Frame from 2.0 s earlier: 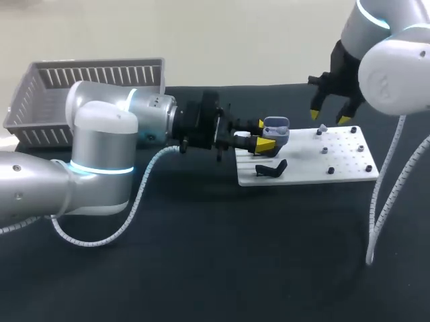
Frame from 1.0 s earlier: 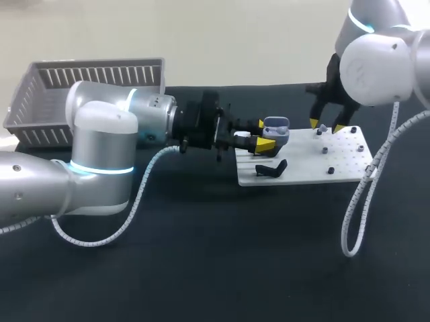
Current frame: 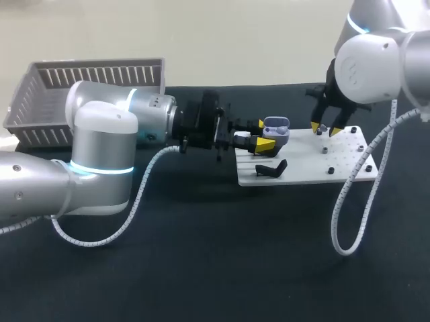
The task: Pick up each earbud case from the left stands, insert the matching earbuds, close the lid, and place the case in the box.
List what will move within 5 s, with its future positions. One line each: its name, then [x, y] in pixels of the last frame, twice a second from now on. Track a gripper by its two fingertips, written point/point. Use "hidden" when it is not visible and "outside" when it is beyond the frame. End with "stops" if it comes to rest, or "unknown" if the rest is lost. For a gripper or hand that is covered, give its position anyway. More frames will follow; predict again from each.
lavender earbud: [322, 129] [322, 129] [326, 119] [326, 104] [325, 96] [318, 95] [304, 99] [292, 106] [280, 113] [274, 120] [271, 127]
robot's right gripper: [317, 132]/[331, 136] [319, 133]/[326, 134] [321, 123]/[327, 125] [328, 102]/[336, 103] [321, 96]/[328, 95] [320, 96]/[328, 96] [301, 101]/[309, 101] [278, 108]/[286, 106] [273, 114]/[281, 111] [271, 121]/[278, 119] [268, 127]/[276, 125]

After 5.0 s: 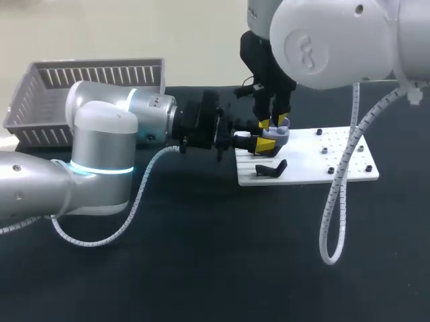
robot's right gripper: [268, 127]/[276, 125] [268, 130]/[276, 128] [269, 131]/[276, 129] [270, 131]/[277, 129] [269, 131]/[279, 128] [262, 109]/[302, 100] [283, 103]/[327, 99] [283, 112]/[325, 111] [282, 119]/[324, 118] [280, 107]/[322, 103] [290, 94]/[331, 83]

